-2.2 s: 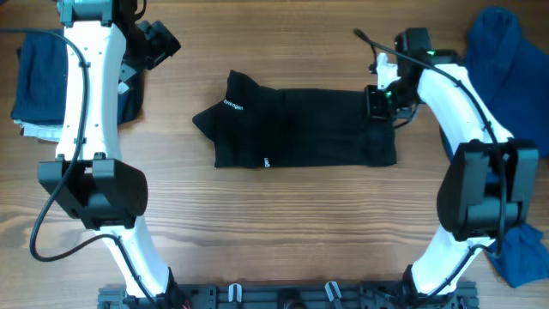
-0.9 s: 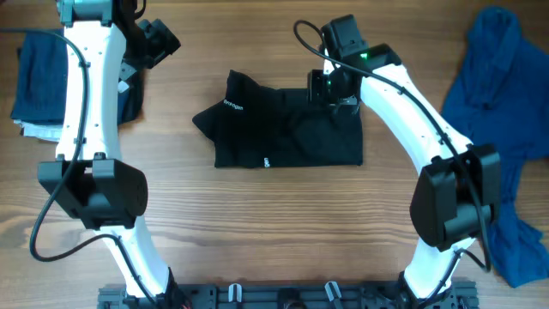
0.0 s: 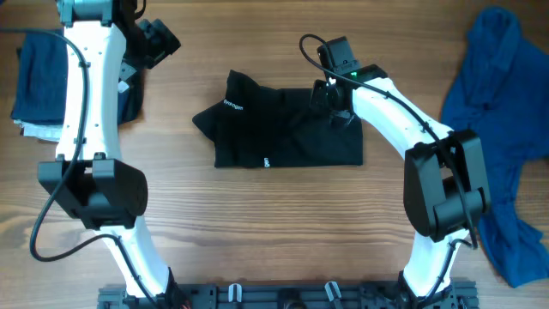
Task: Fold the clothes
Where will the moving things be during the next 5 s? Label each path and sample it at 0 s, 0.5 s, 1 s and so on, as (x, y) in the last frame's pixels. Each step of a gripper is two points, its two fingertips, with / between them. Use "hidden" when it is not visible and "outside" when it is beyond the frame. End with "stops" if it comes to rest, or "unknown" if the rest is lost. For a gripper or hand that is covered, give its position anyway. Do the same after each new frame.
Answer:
black garment with white logos: (280, 124) (280, 123) (280, 123) (281, 123) (273, 121) (256, 119) (272, 119) (287, 119) (302, 118) stops
robot's left gripper: (134, 82)/(170, 54) (134, 80)/(170, 52) (146, 105)/(183, 82) (198, 137)/(227, 121) (232, 125)/(233, 125) (195, 115)/(195, 115) (249, 97)/(249, 97) (317, 108)/(319, 110) (332, 128)/(361, 151) (288, 50)/(329, 65) (198, 63)/(238, 53)
robot's right gripper: (323, 106)/(323, 106) (284, 66)/(316, 75) (322, 85)/(361, 91) (333, 85)/(373, 88) (333, 85)/(373, 88) (332, 87)/(371, 90) (332, 87)/(370, 91) (415, 23)/(461, 37) (435, 18)/(481, 35) (422, 24)/(465, 40) (311, 93)/(338, 78)

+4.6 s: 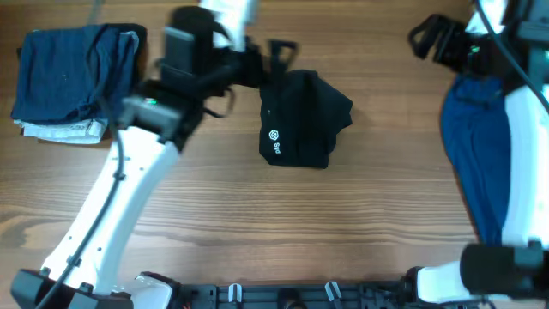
black garment with white logos: (302, 118) (302, 118) (302, 118) (304, 119) (310, 119) (308, 119) (308, 119) (312, 119) (313, 119) (306, 115) (274, 96)
robot's left gripper: (247, 40)/(290, 45) (195, 64)/(236, 54) (194, 68)/(235, 57) (193, 71)/(234, 60) (192, 70)/(233, 60) (191, 73)/(232, 62) (194, 79)/(234, 68) (220, 90)/(260, 84) (299, 146)/(336, 158) (269, 139)/(303, 154) (190, 96)/(227, 105)
robot's right gripper: (404, 42)/(443, 58) (306, 103)/(328, 85) (285, 109)/(294, 91) (311, 120)/(312, 119) (356, 131)/(370, 131) (337, 99)/(356, 101) (319, 133)/(344, 138) (382, 47)/(419, 63) (394, 55)/(430, 70) stops

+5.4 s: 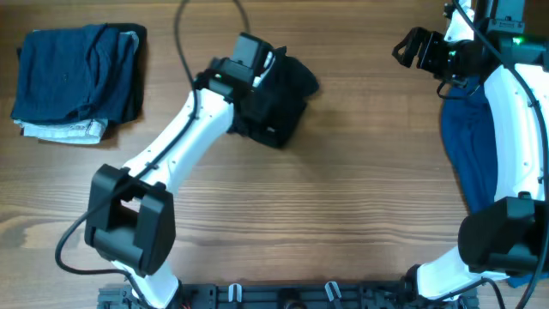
black garment with white logos: (267, 97) (260, 91) (254, 83) (249, 78) (230, 61) (147, 29) (59, 24) (72, 30) (70, 58) (68, 70) (67, 71)
robot's left gripper: (224, 77)/(259, 101) (271, 108)/(285, 143) (265, 104)/(266, 104) (248, 94)/(249, 95) (235, 45)/(235, 46) outside (26, 15)/(27, 16) (35, 8)/(36, 9) (69, 79)/(74, 84) (54, 71)/(87, 105) (92, 21)/(138, 51)
robot's right gripper: (395, 52)/(432, 67) (395, 52)/(433, 67) (395, 52)/(433, 66) (396, 53)/(433, 66) (396, 53)/(433, 66) (396, 53)/(434, 66) (396, 54)/(433, 67) (395, 58)/(432, 72) (395, 49)/(431, 65) (396, 44)/(432, 60) (401, 37)/(440, 46)

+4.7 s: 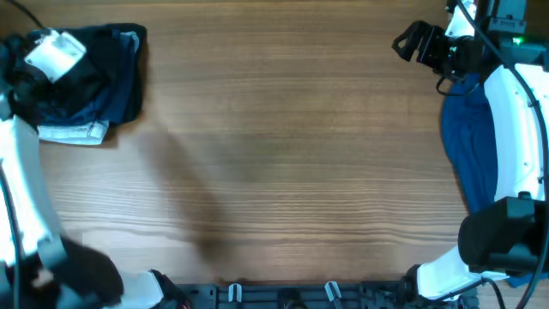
robot's left gripper: (36, 38)/(82, 74) (139, 31)/(176, 57) (199, 44)/(239, 57) (234, 62)/(273, 77) (158, 70)/(207, 79) (168, 147)/(210, 157) (154, 149)/(198, 154) (152, 157)/(196, 160) (151, 163)/(194, 166) stops
robot's right gripper: (394, 43)/(430, 60) (434, 29)/(487, 32) (446, 51)/(504, 54) stops

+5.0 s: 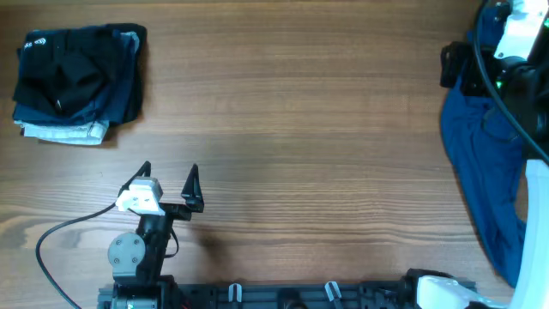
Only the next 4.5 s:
robot's right gripper: (445, 49)/(502, 53) (413, 124)/(461, 122) (374, 161)/(419, 150) (378, 163)/(423, 154) stops

